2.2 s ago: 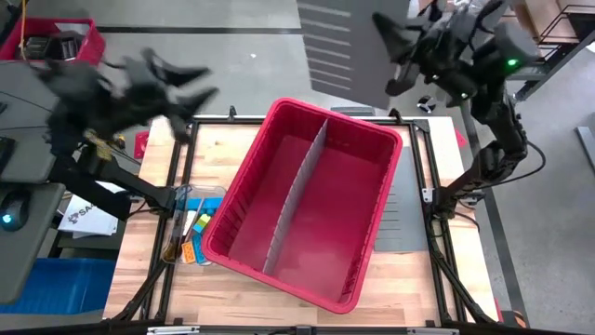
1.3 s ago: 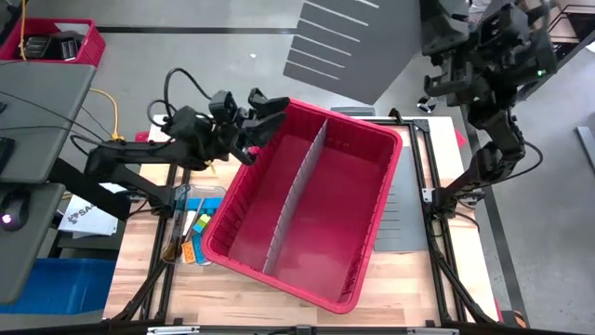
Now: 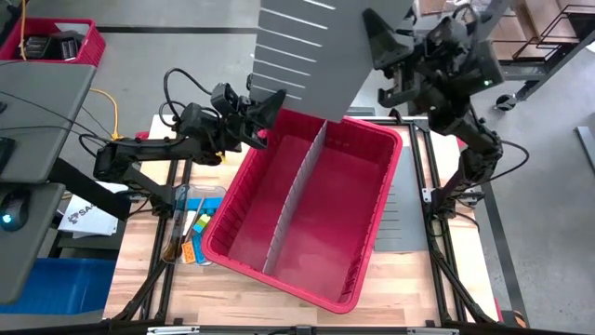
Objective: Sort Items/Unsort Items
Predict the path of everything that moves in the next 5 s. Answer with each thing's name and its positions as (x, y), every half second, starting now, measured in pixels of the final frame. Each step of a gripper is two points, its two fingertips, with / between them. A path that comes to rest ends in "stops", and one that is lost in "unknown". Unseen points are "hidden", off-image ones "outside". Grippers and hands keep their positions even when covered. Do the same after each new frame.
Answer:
grey slotted divider: (325, 28) (326, 26) (328, 24) (318, 28) (302, 54) (284, 100) (279, 106) (299, 124) (332, 148) (357, 164) (370, 169)
robot's left gripper: (284, 75)/(284, 89) (266, 73)/(266, 73) (226, 72)/(226, 72) (200, 80)/(200, 80) (184, 93)/(184, 93) (176, 102)/(176, 102) (177, 92)/(177, 92) (210, 105)/(210, 105) (238, 104)/(244, 112) (226, 93)/(233, 103) (223, 139)/(228, 143)
robot's right gripper: (374, 9)/(374, 9) (369, 14)/(368, 11) (368, 27)/(369, 10) (383, 26)/(386, 10) (404, 31)/(408, 16) (389, 69)/(392, 56) (373, 103)/(374, 92) (381, 110)/(381, 110) (406, 148)/(406, 148) (424, 152)/(424, 152) (437, 147)/(437, 147)

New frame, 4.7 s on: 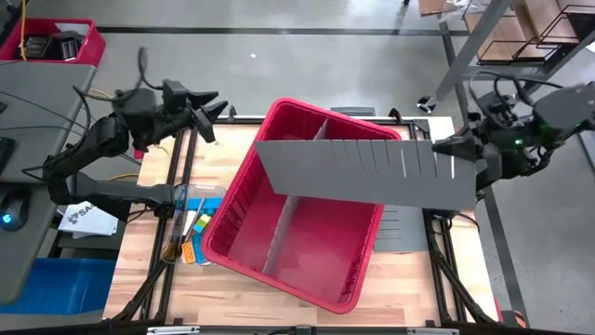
grey slotted divider: (367, 171) (372, 167) (368, 158) (368, 114) (366, 107) (365, 115) (368, 150) (370, 155) (377, 206) (365, 170) (358, 158)
red plastic bin: (303, 204) (303, 204) (297, 207) (297, 207) (300, 209) (317, 213) (323, 214) stops
grey slotted divider: (295, 195) (295, 195) (288, 202) (288, 202) (291, 203) (304, 209) (311, 211) (305, 211) stops
robot's left gripper: (221, 93)/(230, 102) (232, 173)/(232, 173) (232, 217)/(232, 217) (229, 210)/(229, 210) (201, 225)/(201, 225) (234, 252)/(234, 252) (240, 224)/(240, 224) (252, 179)/(252, 179) (275, 163)/(275, 163) (276, 134)/(276, 134) (292, 116)/(292, 116)
robot's right gripper: (432, 150)/(432, 150) (438, 144)/(438, 144) (439, 127)/(439, 127) (450, 96)/(450, 96) (450, 92)/(450, 92) (450, 89)/(450, 89) (417, 135)/(417, 135) (440, 142)/(440, 142) (442, 198)/(442, 198) (445, 138)/(445, 138) (429, 170)/(429, 170)

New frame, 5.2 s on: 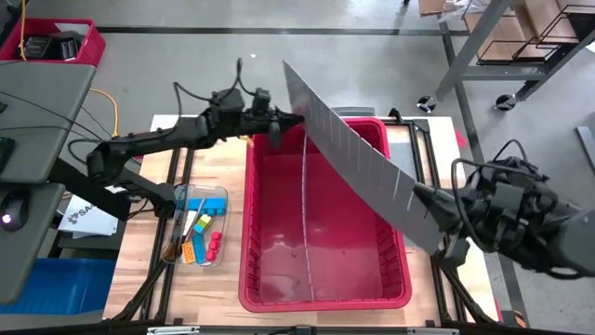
grey slotted divider: (358, 167) (362, 190) (357, 201) (357, 204) (358, 205) (358, 205) (359, 205) (358, 204) (356, 203) (358, 207) (359, 208)
robot's left gripper: (305, 119)/(305, 119) (325, 134)/(325, 134) (331, 152)/(331, 152) (335, 149)/(335, 149) (353, 154)/(353, 154) (348, 157)/(348, 157) (347, 152)/(347, 152) (344, 146)/(344, 146) (342, 147)/(342, 147) (344, 154)/(344, 154) (337, 167)/(337, 167)
robot's right gripper: (417, 186)/(417, 186) (400, 216)/(400, 216) (386, 218)/(386, 218) (378, 224)/(378, 224) (371, 226)/(371, 226) (370, 225)/(370, 225) (368, 219)/(368, 219) (367, 216)/(367, 216) (369, 212)/(369, 212) (370, 217)/(370, 217) (373, 217)/(373, 217)

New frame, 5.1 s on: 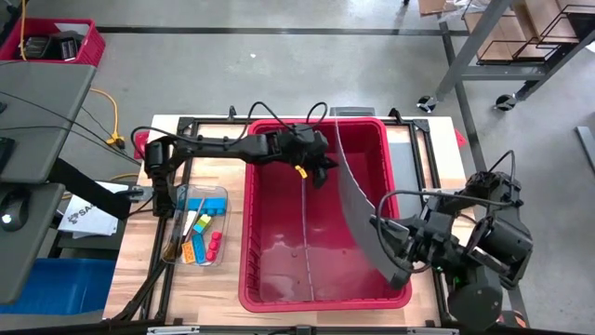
grey slotted divider: (359, 207) (359, 207) (357, 205) (356, 205) (356, 206) (357, 208) (358, 207) (362, 204) (363, 198) (361, 194) (359, 190)
red plastic bin: (323, 214) (323, 213) (323, 210) (323, 208) (322, 204) (322, 200) (322, 198) (322, 198) (322, 198) (323, 195) (324, 192)
grey slotted divider: (305, 211) (305, 211) (304, 208) (304, 206) (304, 203) (305, 199) (305, 197) (305, 197) (305, 197) (306, 194) (308, 191)
robot's left gripper: (337, 165)/(337, 165) (341, 166)/(341, 166) (340, 157)/(340, 157) (338, 144)/(338, 144) (341, 145)/(341, 145) (344, 154)/(344, 154) (349, 152)/(349, 152) (357, 142)/(357, 142) (353, 133)/(353, 133) (352, 127)/(352, 127) (349, 129)/(349, 129)
robot's right gripper: (372, 218)/(372, 218) (371, 220)/(371, 220) (371, 223)/(371, 223) (364, 232)/(364, 232) (381, 214)/(381, 214) (378, 226)/(378, 226) (380, 224)/(380, 224) (382, 217)/(382, 217) (374, 212)/(374, 212) (367, 207)/(367, 207) (366, 206)/(366, 206)

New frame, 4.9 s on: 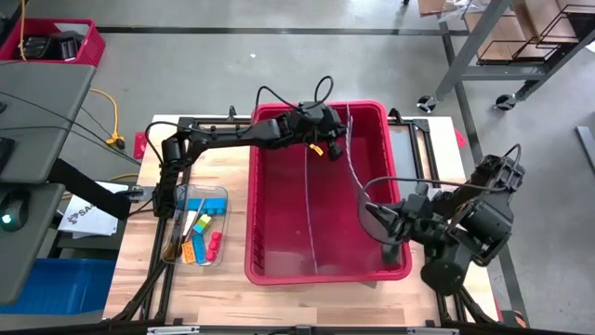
grey slotted divider: (360, 190) (356, 190) (353, 189) (350, 189) (350, 189) (350, 189) (347, 184) (343, 181) (341, 181) stops
robot's left gripper: (351, 129)/(351, 129) (347, 129)/(347, 129) (340, 129)/(340, 129) (332, 130)/(332, 130) (317, 116)/(317, 116) (302, 124)/(302, 124) (293, 163)/(293, 163) (284, 189)/(284, 189) (282, 215)/(282, 215) stops
robot's right gripper: (367, 205)/(367, 205) (365, 203)/(365, 203) (365, 203)/(365, 203) (364, 205)/(364, 205) (363, 204)/(363, 204) (362, 205)/(362, 205) (362, 201)/(362, 201) (358, 191)/(358, 191) stops

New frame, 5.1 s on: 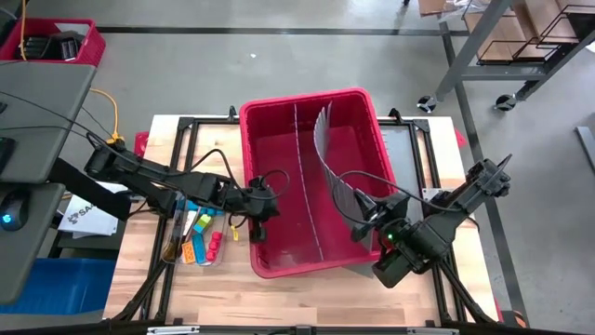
grey slotted divider: (337, 180) (335, 180) (336, 184) (338, 188) (340, 193) (341, 193) stops
red plastic bin: (320, 182) (320, 182) (322, 185) (324, 189) (326, 193) stops
robot's left gripper: (279, 214)/(279, 214) (280, 214)/(280, 214) (280, 212)/(280, 212) (281, 209)/(281, 209) (281, 207)/(281, 207) (281, 206)/(281, 206) (270, 182)/(270, 182) (254, 162)/(254, 162) (261, 160)/(261, 160) (268, 166)/(268, 166) (268, 165)/(268, 165)
robot's right gripper: (356, 190)/(356, 190) (354, 195)/(354, 195) (355, 214)/(355, 214) (362, 227)/(362, 227) (365, 250)/(371, 246) (370, 249)/(381, 239) (319, 174)/(320, 173) (310, 159)/(310, 159) (314, 165)/(314, 165) (330, 171)/(330, 171) (343, 169)/(343, 169)

